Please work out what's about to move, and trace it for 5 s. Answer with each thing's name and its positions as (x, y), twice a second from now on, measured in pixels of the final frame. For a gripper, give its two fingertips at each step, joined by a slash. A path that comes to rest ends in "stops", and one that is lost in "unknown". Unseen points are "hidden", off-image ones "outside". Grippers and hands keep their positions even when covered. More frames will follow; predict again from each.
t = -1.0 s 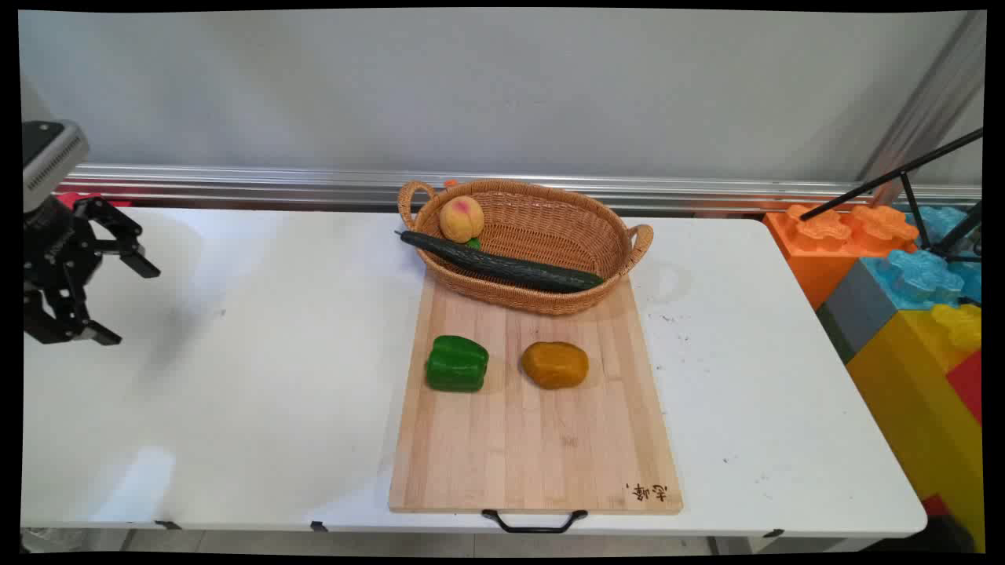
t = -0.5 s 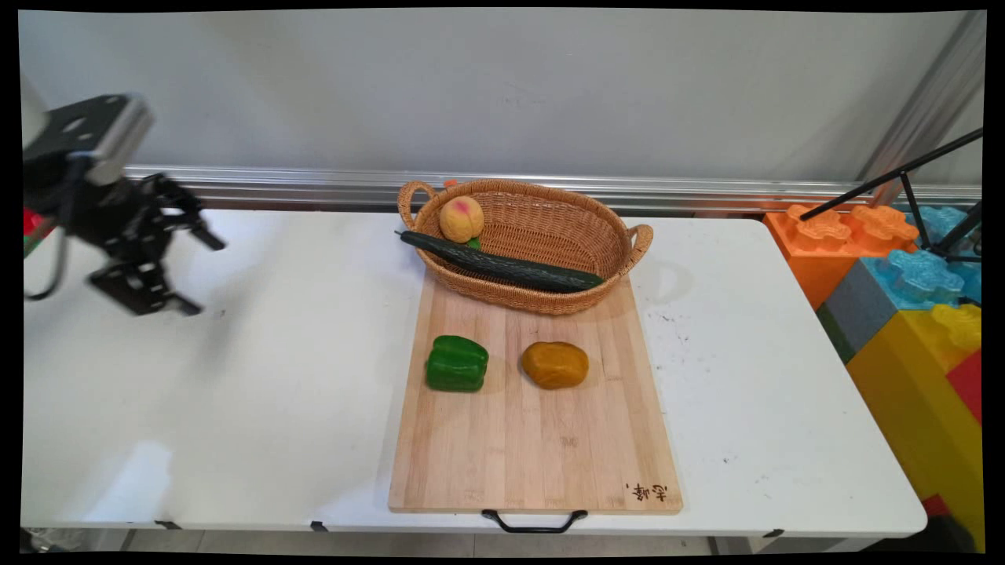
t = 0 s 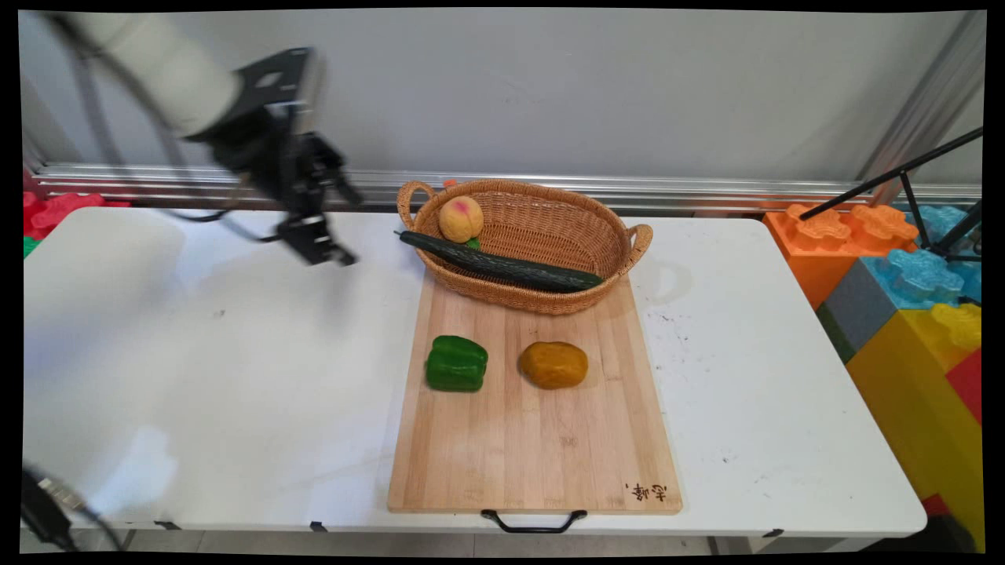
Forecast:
dark green cucumber: (502, 268) (502, 268) (502, 268) (503, 268) (507, 264) (512, 249) (519, 219) (518, 233) (507, 308) (502, 374) (516, 414)
black robot gripper: (360, 201)/(352, 261) (426, 213)/(423, 262) (492, 224)/(495, 264) (503, 243)/(506, 282) (518, 257)/(520, 282) (523, 243)/(525, 267) (532, 215)/(534, 239) (533, 231)/(536, 256) (522, 301)/(523, 330) (517, 366)/(518, 396) (533, 406)/(536, 436)

